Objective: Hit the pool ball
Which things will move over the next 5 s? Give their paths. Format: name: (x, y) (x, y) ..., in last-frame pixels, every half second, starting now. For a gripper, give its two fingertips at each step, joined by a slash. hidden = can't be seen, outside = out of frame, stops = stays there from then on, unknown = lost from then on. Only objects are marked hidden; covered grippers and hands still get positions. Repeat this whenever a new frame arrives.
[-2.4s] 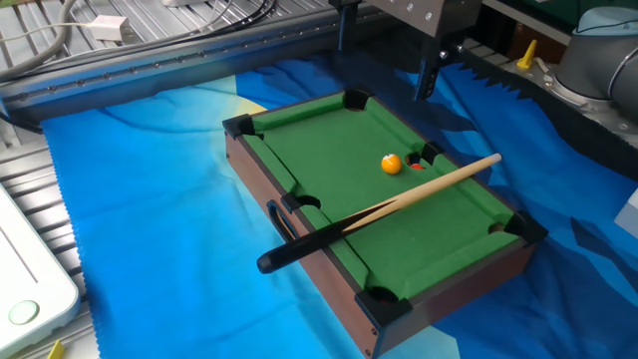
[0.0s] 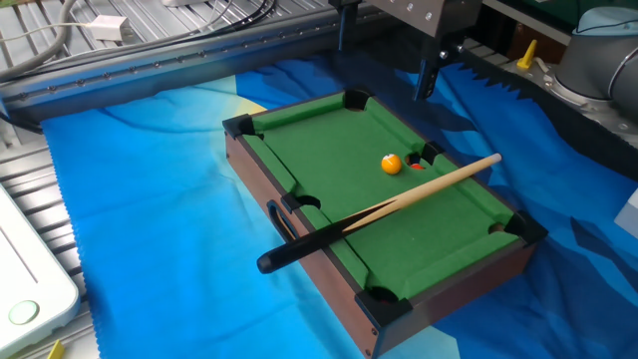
robot gripper: (346, 49)/(422, 98) (346, 49)/(422, 98) (346, 49)/(422, 98) (351, 48)/(417, 98) (359, 47)/(409, 95) (369, 51)/(404, 86) (384, 60)/(403, 76) (402, 71)/(410, 77) (386, 67)/(392, 73) (375, 58)/(382, 64) (363, 48)/(388, 65)

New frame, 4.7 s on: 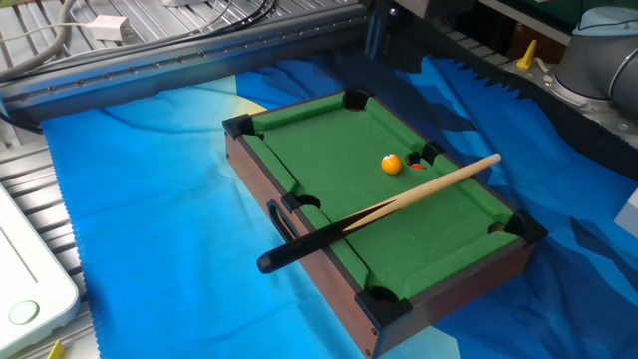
robot gripper: (371, 54)/(378, 60) (358, 45)/(395, 69) (339, 32)/(408, 72) (336, 30)/(407, 70) (337, 29)/(408, 68) (336, 27)/(407, 66) (335, 25)/(405, 64) (333, 25)/(407, 63) (330, 27)/(415, 61) (327, 28)/(412, 62) (318, 32)/(401, 69)

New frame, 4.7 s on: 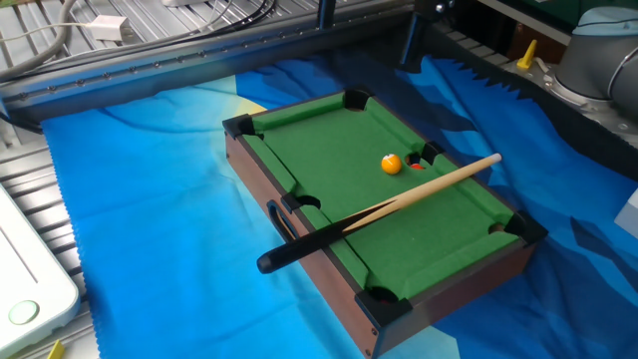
robot gripper: (325, 28)/(409, 63) (313, 34)/(396, 73) (304, 43)/(392, 86) (296, 57)/(384, 106) (281, 68)/(361, 124) (271, 74)/(345, 134) (276, 73)/(354, 130) (279, 83)/(363, 138) (280, 95)/(367, 149) (273, 125)/(355, 182) (275, 158)/(349, 219)

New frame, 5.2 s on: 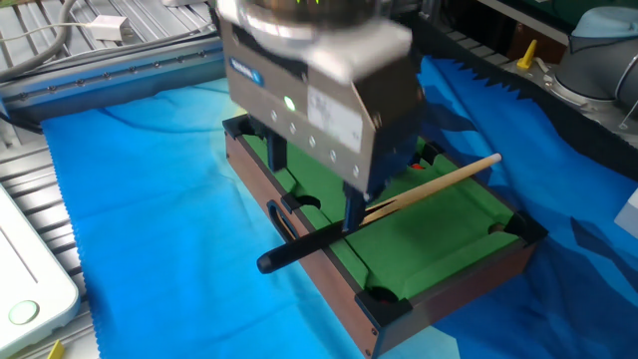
robot gripper: (278, 170)/(350, 231) (294, 199)/(364, 253) (301, 200)/(368, 253) (311, 200)/(376, 253) (319, 203)/(383, 256) (324, 206)/(382, 258) (331, 205)/(376, 254) (329, 205)/(372, 259) (329, 208)/(369, 258) (334, 212)/(366, 253) (340, 219)/(361, 245)

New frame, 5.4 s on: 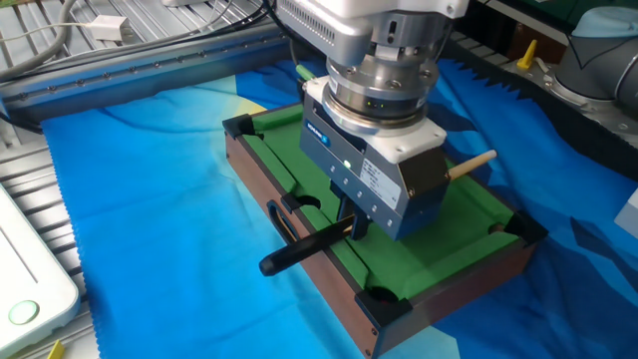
wooden pool cue with black handle: (374, 213) (374, 214) (376, 216) (382, 228) (390, 248) (407, 266) (409, 280) (399, 284) (362, 278) (305, 266) (241, 254)
robot gripper: (344, 225)/(358, 238) (345, 225)/(360, 238) (350, 227)/(364, 240) (357, 242)/(375, 255) (366, 269)/(390, 281) (379, 306)/(408, 315) (380, 327)/(413, 337) (374, 330)/(410, 339) (339, 312)/(370, 325) (282, 282)/(306, 301) (223, 261)/(245, 279)

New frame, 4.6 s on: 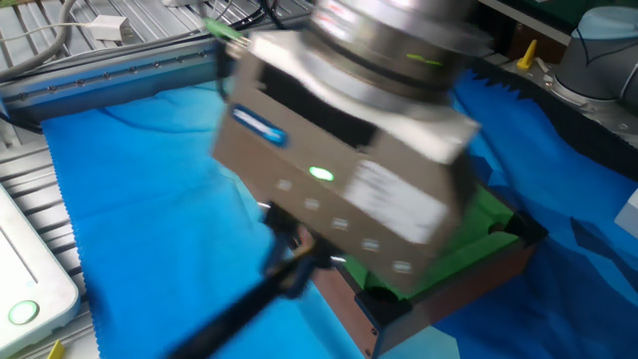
wooden pool cue with black handle: (293, 264) (228, 251) (206, 221) (207, 216) (205, 220) (204, 220) (204, 218) (204, 215) (205, 213) stops
robot gripper: (270, 276)/(293, 296) (211, 257)/(233, 275) (188, 228)/(206, 243) (183, 223)/(197, 239) (178, 228)/(192, 244) (177, 228)/(191, 243) (177, 226)/(191, 241) (177, 223)/(190, 238) stops

